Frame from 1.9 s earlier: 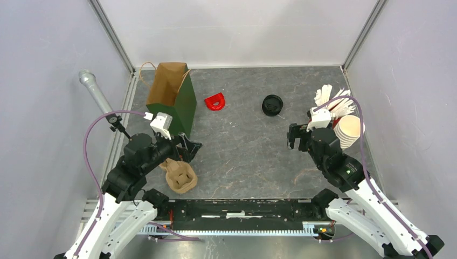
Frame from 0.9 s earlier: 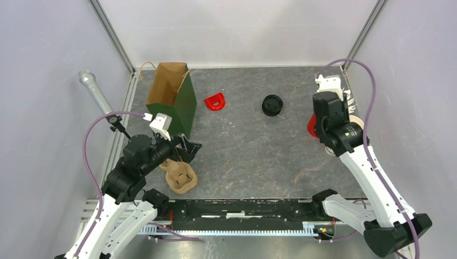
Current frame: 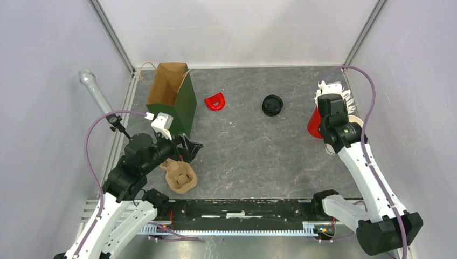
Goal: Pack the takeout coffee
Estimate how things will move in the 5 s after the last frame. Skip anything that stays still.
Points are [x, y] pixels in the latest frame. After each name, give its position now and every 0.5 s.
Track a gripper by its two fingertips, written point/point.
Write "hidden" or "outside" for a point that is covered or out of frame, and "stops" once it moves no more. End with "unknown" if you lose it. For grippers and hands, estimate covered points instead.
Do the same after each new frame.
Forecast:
white paper cup: [351, 131] [351, 131] [351, 131] [353, 129] [356, 125] hidden [288, 114] [270, 137] [263, 152] stops
robot's right gripper: [339, 120]/[345, 120] [338, 122]/[341, 121] [339, 122]/[341, 122] [341, 122]/[341, 122] [347, 116]/[347, 116] [366, 94]/[366, 94] [322, 95]/[322, 95] [268, 134]/[268, 134] [255, 153]/[256, 152] [255, 138]/[259, 133] [268, 111]/[270, 109]

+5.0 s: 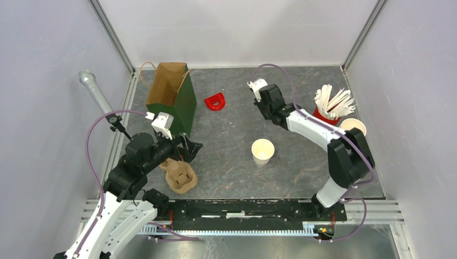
robot's right gripper: [267, 110]/[270, 108] [261, 102]/[263, 100] [263, 103]/[265, 102] stops

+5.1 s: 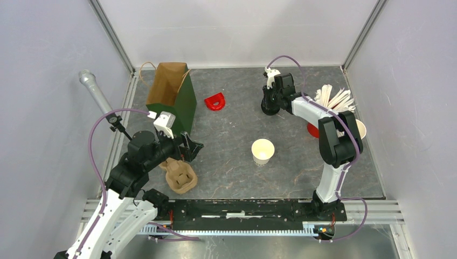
black cup lid: [271, 104] [271, 104] [271, 104] [270, 105] [270, 105] [270, 104] [270, 104] [270, 104] [271, 102] [271, 97] [252, 127]
robot's left gripper: [185, 139]/[202, 144] [185, 139]/[203, 144] [186, 139]/[203, 145] [186, 139]/[203, 145] [186, 139]/[203, 145] [186, 139]/[203, 145] [186, 140]/[203, 145] [186, 140]/[203, 145] [186, 140]/[203, 145] [187, 141]/[203, 146] [200, 135]/[210, 150]
robot's right gripper: [264, 103]/[266, 103] [264, 104]/[266, 103] [264, 104]/[265, 103] [264, 104]/[264, 104] [263, 103]/[263, 103] [265, 96]/[265, 96] [263, 102]/[266, 101] [265, 105]/[266, 104] [266, 103]/[266, 103] [265, 97]/[265, 97] [245, 133]/[245, 133]

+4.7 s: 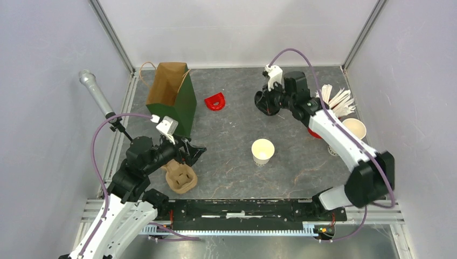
black cup lid: [263, 102] [243, 149] [239, 155] [239, 158] [239, 156] [239, 147] [238, 145] [237, 147] [237, 147] [250, 145] [257, 145]
robot's left gripper: [192, 139]/[206, 147] [206, 133]/[213, 155] [229, 143]/[226, 166] [244, 154]/[240, 172] [242, 157]/[242, 161] [239, 141]/[241, 144] [239, 141]/[241, 142] [238, 144]/[240, 145] [238, 146]/[240, 148] [224, 136]/[239, 145] [230, 137]/[245, 142]
robot's right gripper: [258, 104]/[258, 104] [245, 155]/[245, 155] [243, 161]/[243, 161] [244, 164]/[244, 164] [246, 159]/[247, 152] [250, 162]/[258, 137] [235, 166]/[242, 142] [235, 160]/[244, 138] [234, 160]/[241, 140] [244, 155]/[255, 137] [263, 150]/[278, 137]

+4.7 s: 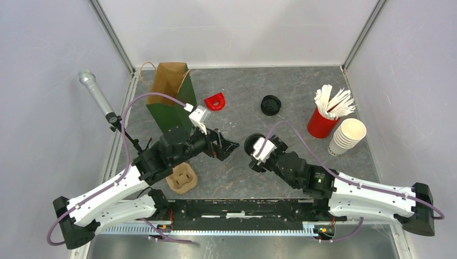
black cup lid: [255, 145] [258, 146] [260, 147] [262, 148] [262, 148] [262, 148] [264, 148] [264, 148] [264, 149] [264, 151] [263, 153]
robot's left gripper: [223, 135]/[238, 143] [233, 135]/[247, 138] [238, 139]/[250, 140] [244, 141]/[253, 142] [246, 145]/[254, 145] [247, 146]/[256, 146] [250, 146]/[257, 146] [252, 145]/[256, 145] [253, 146]/[257, 146] [255, 146]/[260, 147] [253, 152]/[260, 153]
robot's right gripper: [252, 155]/[265, 139] [262, 151]/[276, 139] [258, 152]/[272, 139] [259, 155]/[272, 141] [258, 155]/[272, 141] [263, 143]/[276, 133] [269, 141]/[276, 136] [269, 142]/[273, 139] [271, 145]/[275, 142] [272, 145]/[275, 143] [266, 147]/[270, 145]

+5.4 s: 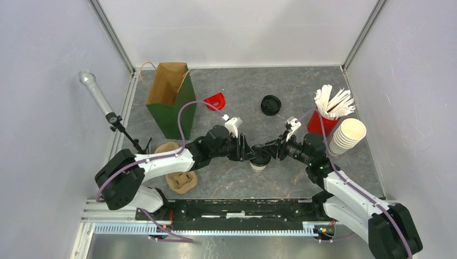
robot's left gripper: [249, 154]/[256, 156] [249, 154]/[256, 156] [249, 154]/[256, 155] [249, 154]/[255, 156] [248, 154]/[255, 156] [249, 154]/[255, 155] [248, 153]/[256, 155] [240, 150]/[255, 155] [220, 139]/[237, 149] [195, 144]/[213, 156] [196, 147]/[213, 159]
robot's right gripper: [261, 148]/[264, 146] [262, 148]/[270, 143] [264, 152]/[274, 146] [262, 158]/[268, 154] [263, 158]/[268, 154] [263, 156]/[269, 152] [265, 143]/[273, 139] [265, 144]/[274, 138] [286, 112]/[297, 109] [332, 103]/[344, 102] [340, 125]/[350, 124]

